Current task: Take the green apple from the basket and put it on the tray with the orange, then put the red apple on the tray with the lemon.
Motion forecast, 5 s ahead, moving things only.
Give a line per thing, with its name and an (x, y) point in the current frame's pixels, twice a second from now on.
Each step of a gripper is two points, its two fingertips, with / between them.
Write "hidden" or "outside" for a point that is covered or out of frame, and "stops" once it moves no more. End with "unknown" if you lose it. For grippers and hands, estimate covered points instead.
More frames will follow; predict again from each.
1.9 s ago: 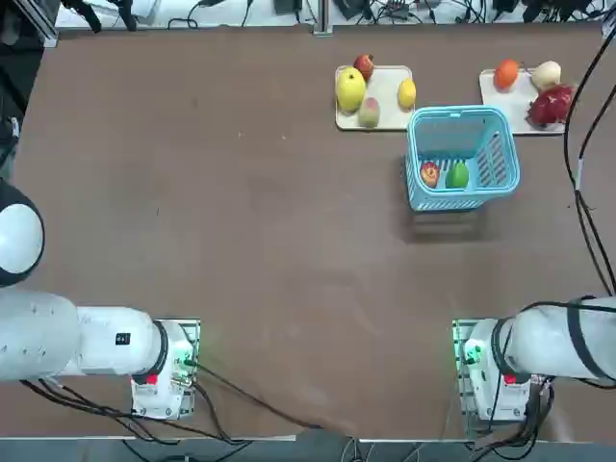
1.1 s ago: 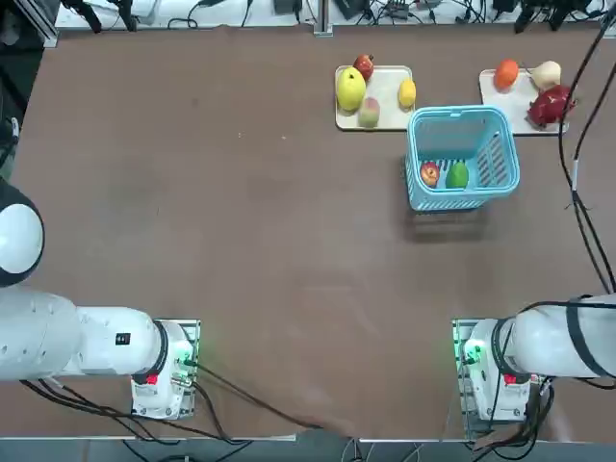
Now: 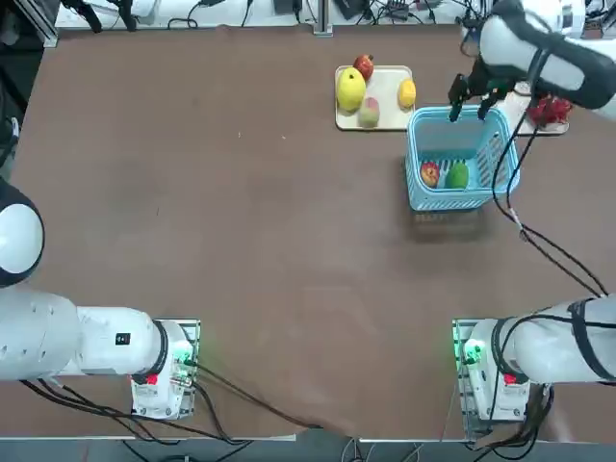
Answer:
green apple: (457, 175) (457, 175) (457, 175) (457, 175) (457, 175) (457, 175) (458, 176) (461, 167) (468, 149) (477, 126) (495, 91)
right gripper: (453, 120)/(481, 117) (449, 156)/(476, 153) (446, 169)/(472, 167) (448, 171)/(472, 170) (448, 172)/(472, 171) (448, 175)/(471, 174) (448, 178)/(470, 176) (452, 168)/(472, 166) (458, 149)/(478, 147) (467, 125)/(488, 123) (485, 90)/(506, 88)

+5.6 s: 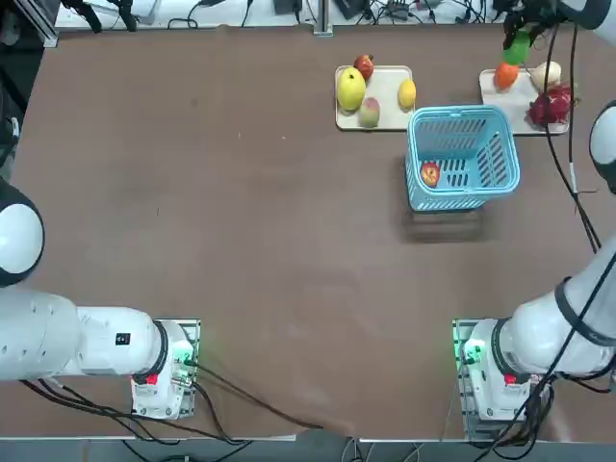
green apple: (517, 48) (513, 80) (511, 101) (512, 110) (512, 110) (512, 110) (512, 110) hidden hidden hidden (512, 110)
right gripper: (507, 46)/(528, 44) (504, 78)/(525, 76) (503, 95)/(525, 94) (504, 97)/(529, 96) (511, 70)/(539, 69) (487, 69)/(516, 71) (458, 112)/(486, 116) (443, 140)/(469, 144) (430, 151)/(455, 157) (425, 158)/(449, 164) (422, 163)/(445, 170)

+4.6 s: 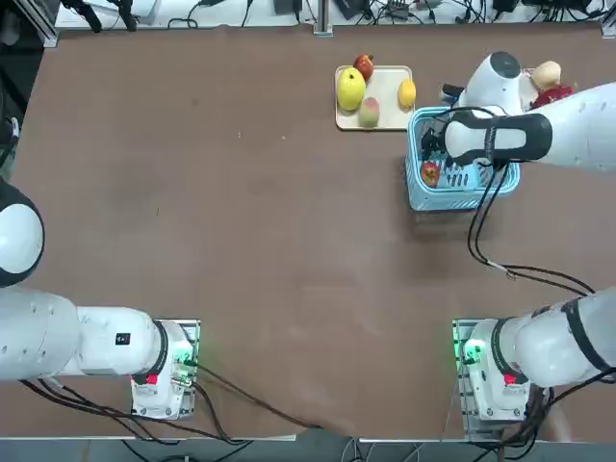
red apple: (429, 174) (429, 174) (429, 174) (429, 174) (430, 174) (430, 174) (433, 169) (446, 144) (460, 85) (433, 81) (406, 78)
right gripper: (424, 160)/(448, 166) (422, 165)/(444, 171) (422, 168)/(443, 174) (422, 170)/(442, 177) (422, 170)/(441, 177) (422, 169)/(440, 176) (423, 164)/(445, 170) (435, 139)/(459, 146) (449, 78)/(475, 88) (423, 73)/(447, 84) (397, 69)/(418, 81)

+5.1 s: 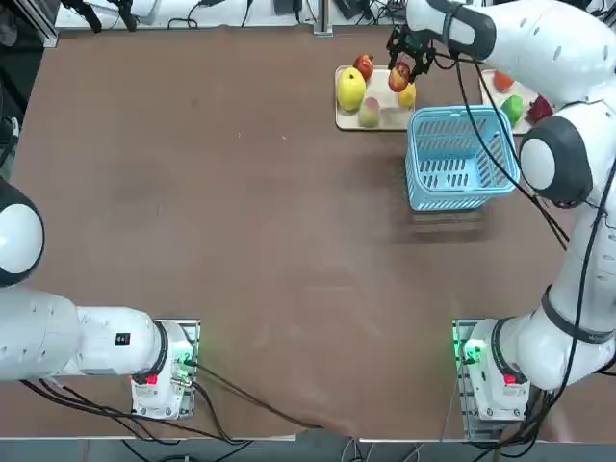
red apple: (399, 77) (393, 90) (391, 96) (391, 96) (392, 98) (393, 105) stops
right gripper: (391, 67)/(411, 80) (385, 81)/(404, 93) (382, 88)/(402, 99) (382, 89)/(402, 101) (382, 89)/(403, 101) (384, 88)/(404, 99) (397, 73)/(419, 85) (427, 54)/(452, 64) (470, 45)/(498, 51) (512, 47)/(542, 51) (517, 45)/(546, 50)

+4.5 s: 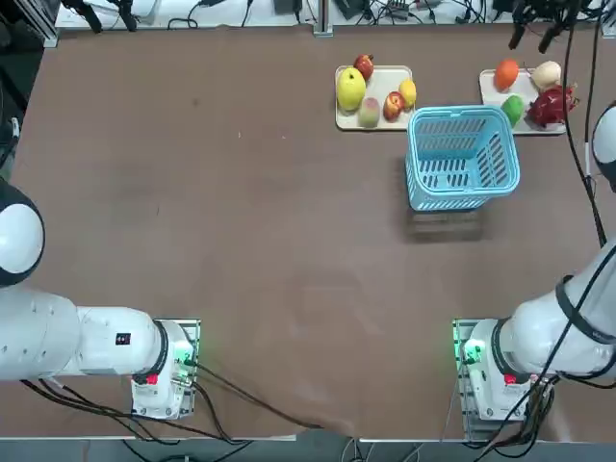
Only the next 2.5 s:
right gripper: (512, 47)/(542, 51) (517, 45)/(546, 50) (526, 29)/(556, 35) (529, 20)/(563, 25) (526, 34)/(561, 33) (526, 41)/(561, 38)

